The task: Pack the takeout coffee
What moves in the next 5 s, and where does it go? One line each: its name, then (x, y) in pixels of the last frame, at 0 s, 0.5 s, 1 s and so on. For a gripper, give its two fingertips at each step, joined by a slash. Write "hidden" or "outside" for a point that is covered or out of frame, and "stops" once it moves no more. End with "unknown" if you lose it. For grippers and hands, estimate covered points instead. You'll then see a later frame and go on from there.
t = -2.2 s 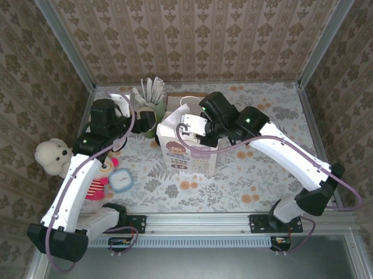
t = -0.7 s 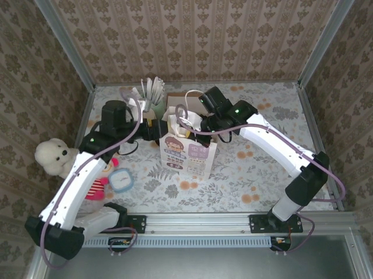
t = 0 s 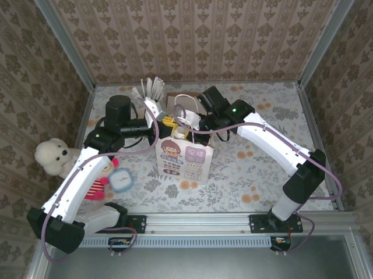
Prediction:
white printed paper bag: (185, 152) (182, 153) (178, 154) (173, 156) (166, 158) (166, 159) (172, 156) (174, 154) stops
white paper napkin: (180, 131) (178, 137) (171, 140) (163, 142) (156, 146) (155, 146) (162, 140) (166, 135) (168, 137) (170, 137) (171, 138)
robot's left gripper: (177, 124)/(178, 126) (174, 135)/(174, 138) (149, 132)/(164, 154) (107, 141)/(127, 131) (120, 156)/(138, 142) (121, 156)/(138, 143) (123, 156)/(140, 143) (126, 153)/(144, 141) (130, 152)/(148, 140) (130, 151)/(148, 139) (131, 148)/(148, 136)
robot's right gripper: (186, 138)/(186, 138) (185, 140)/(186, 140) (180, 146)/(180, 145) (175, 148)/(176, 148) (166, 151)/(166, 150) (166, 153)/(167, 148) (172, 154)/(173, 130) (180, 145)/(177, 123) (179, 144)/(174, 122) (181, 130)/(177, 110) (192, 135)/(190, 111)

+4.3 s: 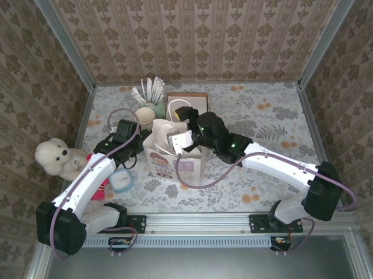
white printed paper bag: (175, 154) (176, 154) (176, 154) (176, 155) (181, 150) (185, 145) (191, 138) (197, 131) (198, 130) stops
white paper napkin: (169, 137) (171, 138) (173, 138) (174, 139) (179, 135) (184, 131) (189, 123) (193, 116) stops
robot's left gripper: (130, 151)/(148, 139) (131, 149)/(148, 137) (130, 148)/(148, 135) (130, 148)/(148, 137) (132, 147)/(150, 136) (139, 143)/(158, 133) (144, 134)/(163, 124) (149, 130)/(167, 120) (151, 127)/(169, 118) (119, 123)/(140, 116) (110, 139)/(132, 139)
robot's right gripper: (179, 136)/(176, 114) (187, 130)/(183, 110) (192, 136)/(207, 112) (198, 139)/(221, 140) (204, 144)/(205, 144) (214, 133)/(214, 133) (222, 117)/(222, 117) (220, 114)/(220, 114) (224, 110)/(230, 111) (245, 103)/(269, 108) (273, 125)/(295, 132)

